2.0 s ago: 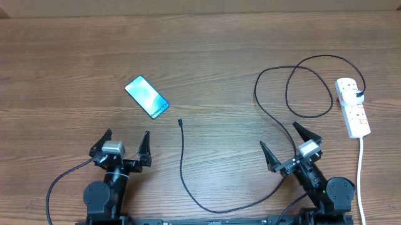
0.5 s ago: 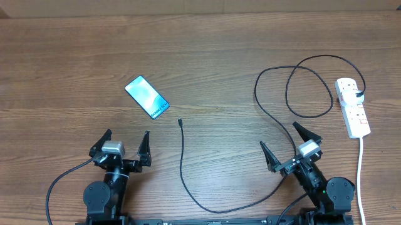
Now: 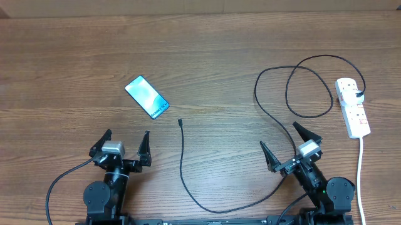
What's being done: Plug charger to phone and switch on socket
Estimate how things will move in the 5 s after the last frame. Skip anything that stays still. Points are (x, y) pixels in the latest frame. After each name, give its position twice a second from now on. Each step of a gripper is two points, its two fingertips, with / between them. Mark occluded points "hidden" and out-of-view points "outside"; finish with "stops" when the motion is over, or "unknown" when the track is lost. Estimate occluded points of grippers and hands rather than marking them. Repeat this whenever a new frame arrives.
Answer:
robot's left gripper: (111, 130)/(144, 132) (111, 130)/(144, 132) (111, 130)/(144, 132) (111, 130)/(144, 132) (110, 128)/(143, 130) (100, 126)/(136, 126) (95, 75)/(132, 69) (122, 76)/(148, 69) (144, 95)/(144, 94) (133, 96)/(160, 87) (136, 104)/(161, 93)

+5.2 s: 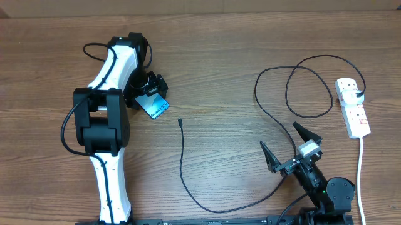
blue-screen smartphone: (147, 97) (149, 96) (150, 95) (151, 94) (151, 94) (152, 94) (152, 94) (152, 92) (150, 90) (152, 91) (156, 92)
robot's left gripper: (139, 108)/(163, 96) (142, 105)/(162, 95) (143, 103)/(168, 93) (142, 101)/(166, 89) (140, 99)/(164, 89) (140, 100)/(163, 90) (144, 100)/(162, 92) (143, 101)/(160, 94) (141, 93)/(158, 85) (142, 96)/(159, 89) (148, 97)/(165, 90)

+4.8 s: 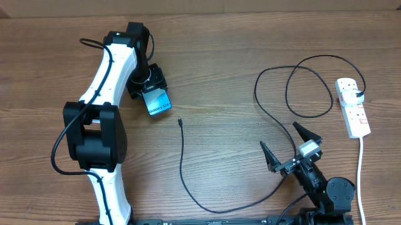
blue-screen smartphone: (154, 92) (159, 92) (172, 87) (181, 87) (192, 92) (201, 96) stops
robot's left gripper: (145, 97)/(162, 90) (151, 97)/(168, 89) (165, 92)/(181, 85) (172, 91)/(187, 83) (185, 97)/(200, 91) (194, 101)/(210, 95) stops
robot's right gripper: (263, 142)/(293, 124) (264, 141)/(295, 122) (266, 137)/(293, 115) (258, 94)/(278, 92) (227, 102)/(243, 103) (205, 102)/(223, 106) (196, 105)/(209, 108) (198, 105)/(206, 107) (200, 104)/(206, 106) (201, 105)/(206, 106) (202, 108)/(202, 108)

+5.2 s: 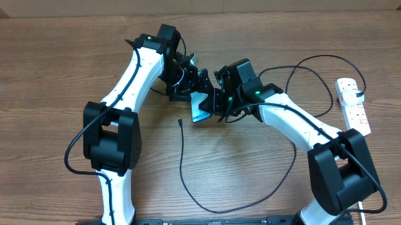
blue-screen smartphone: (200, 96) (203, 88) (198, 73) (195, 64) (194, 60) (194, 59) (195, 59) (199, 62) (185, 75) (163, 88) (137, 90)
robot's left gripper: (192, 99)/(212, 92) (183, 93)/(200, 85) (194, 68)/(197, 63) (198, 58)/(197, 54) (200, 54)/(200, 49) (203, 52)/(203, 50) (203, 52)/(203, 50) (208, 53)/(208, 53) (190, 69)/(190, 69) (164, 86)/(164, 86) (136, 89)/(136, 89)
robot's right gripper: (202, 108)/(202, 108) (205, 99)/(205, 99) (199, 87)/(199, 87) (197, 78)/(197, 78) (196, 75)/(196, 75) (196, 74)/(196, 74) (196, 73)/(196, 73) (189, 72)/(196, 82) (205, 90)/(217, 102) (193, 129)/(200, 129) (185, 127)/(189, 126)

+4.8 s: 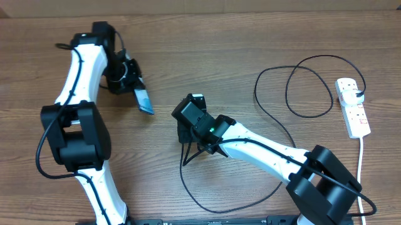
blue-screen smartphone: (139, 90) (135, 89) (135, 89) (135, 89) (135, 89) (135, 89) (135, 89) (135, 89) (139, 84) (147, 71) (154, 58)
robot's left gripper: (142, 88)/(143, 88) (136, 88)/(136, 88) (136, 88)/(136, 88) (136, 87)/(136, 87) (136, 87)/(136, 87) (136, 87)/(136, 87) (136, 87)/(136, 87) (136, 88)/(136, 88) (143, 83)/(143, 83) (151, 78)/(151, 78) (163, 50)/(163, 50)
robot's right gripper: (187, 128)/(189, 128) (184, 131)/(186, 130) (211, 110)/(211, 110) (200, 113)/(200, 113) (184, 120)/(198, 116) (192, 108)/(205, 106) (193, 103)/(205, 102) (198, 107)/(204, 106) (200, 106)/(200, 106) (198, 105)/(198, 105) (193, 104)/(193, 104)

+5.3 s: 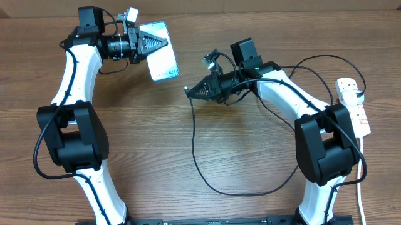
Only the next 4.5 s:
blue-screen smartphone: (159, 51) (159, 53) (160, 62) (175, 84) (177, 88) (178, 86) (180, 84) (182, 82) (172, 59) (162, 49)
black charger cable: (280, 117) (279, 116) (277, 114) (272, 114) stops
robot's left gripper: (165, 43)/(165, 43) (165, 38)/(165, 38) (163, 58)/(163, 58) (180, 83)/(180, 83) (179, 83)/(179, 83) (179, 81)/(179, 81) (187, 78)/(187, 78) (190, 77)/(190, 77) (183, 51)/(183, 51) (166, 41)/(166, 41)
robot's right gripper: (189, 96)/(189, 96) (183, 90)/(183, 90) (179, 80)/(179, 80) (175, 85)/(175, 85) (177, 85)/(177, 85) (174, 85)/(174, 85) (173, 85)/(175, 85) (172, 87)/(172, 87) (182, 89)/(182, 89) (185, 95)/(185, 95)

